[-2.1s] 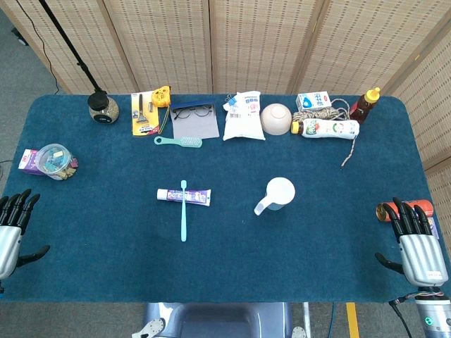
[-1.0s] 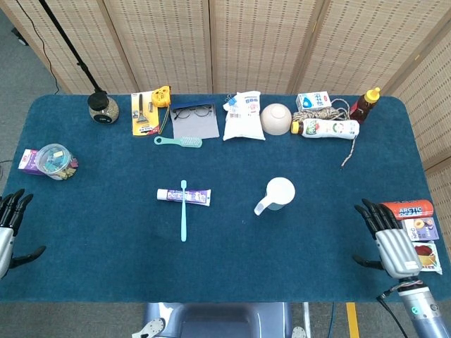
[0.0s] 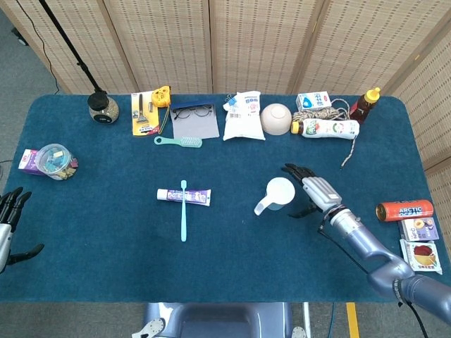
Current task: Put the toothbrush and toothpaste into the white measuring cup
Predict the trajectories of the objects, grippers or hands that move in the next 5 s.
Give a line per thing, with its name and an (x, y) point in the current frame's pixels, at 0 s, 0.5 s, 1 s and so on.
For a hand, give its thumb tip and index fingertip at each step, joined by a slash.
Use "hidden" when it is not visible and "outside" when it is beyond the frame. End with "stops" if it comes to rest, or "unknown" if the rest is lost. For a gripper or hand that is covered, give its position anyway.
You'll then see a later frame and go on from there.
white measuring cup: (278, 194) (276, 195) (265, 203) (243, 222) (219, 230) stops
left robot hand: (44, 245)/(31, 192) (43, 245)/(31, 193) (42, 246)/(29, 193) (42, 247)/(29, 194) (42, 248)/(29, 194) (41, 250)/(29, 196) (39, 252)/(25, 198) (34, 250)/(17, 196) (44, 238)/(33, 187) (92, 219)/(96, 181) (159, 199)/(168, 189)
right robot hand: (289, 215)/(281, 168) (278, 212)/(272, 173) (265, 217)/(258, 188) (246, 236)/(234, 206) (225, 244)/(211, 213) (228, 245)/(210, 207) (229, 245)/(211, 205) (249, 230)/(235, 190) (315, 229)/(310, 182) (367, 247)/(374, 198) (371, 246)/(381, 197)

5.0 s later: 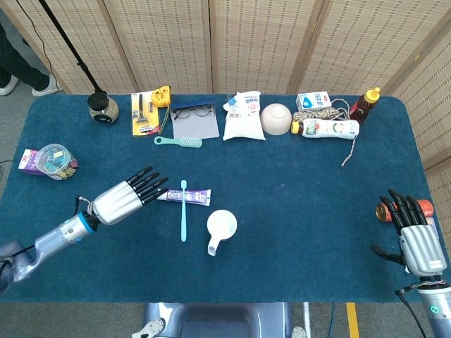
light blue toothbrush: (184, 211) (184, 211) (184, 211) (184, 211) (184, 211) (184, 211) (184, 210) (183, 206) (180, 192) (174, 184) (187, 202)
left robot hand: (159, 199)/(168, 189) (180, 207)/(188, 200) (183, 212)/(193, 205) (183, 214)/(194, 208) (183, 215)/(193, 211) (183, 215)/(192, 212) (182, 214)/(191, 211) (182, 211)/(190, 208) (180, 196)/(189, 190) (171, 184)/(179, 180) (183, 204)/(192, 200)
right robot hand: (371, 246)/(381, 197) (369, 246)/(378, 197) (370, 245)/(380, 196) (368, 245)/(379, 196) (368, 245)/(379, 196) (368, 245)/(380, 196) (368, 245)/(379, 196) (367, 245)/(379, 196) (365, 246)/(376, 196) (361, 249)/(370, 199) (360, 249)/(369, 199)

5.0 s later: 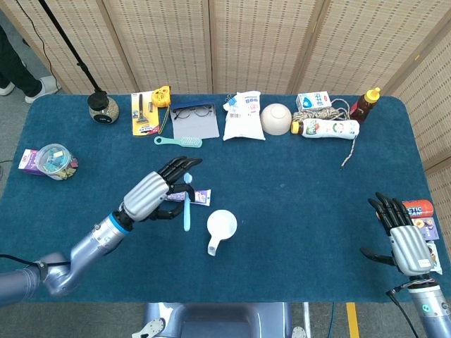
light blue toothbrush: (187, 202) (204, 232) (216, 239) (221, 232) (223, 234) stops
left robot hand: (183, 204)/(192, 200) (199, 232)/(210, 231) (211, 240)/(221, 238) (216, 234)/(233, 220) (208, 223)/(223, 188) (167, 203)/(183, 166) (164, 204)/(181, 169) (177, 208)/(194, 175) (182, 207)/(198, 181) (183, 201)/(196, 182) (182, 197)/(194, 179)

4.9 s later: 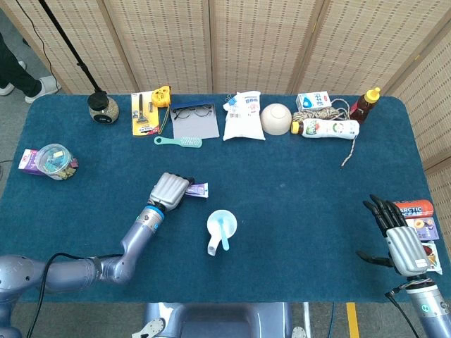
purple toothpaste tube: (182, 189) (190, 181) (206, 189) (228, 211) (235, 213) (238, 214) (239, 216) (237, 218) (230, 223) (228, 223) (225, 224)
left robot hand: (180, 200)/(193, 181) (190, 185)/(199, 172) (205, 194)/(216, 179) (223, 218)/(237, 202) (230, 220)/(243, 204) (233, 220)/(247, 205) (234, 222)/(247, 207) (234, 223)/(245, 209) (233, 225)/(236, 213) (230, 225)/(233, 213) (227, 225)/(230, 215)

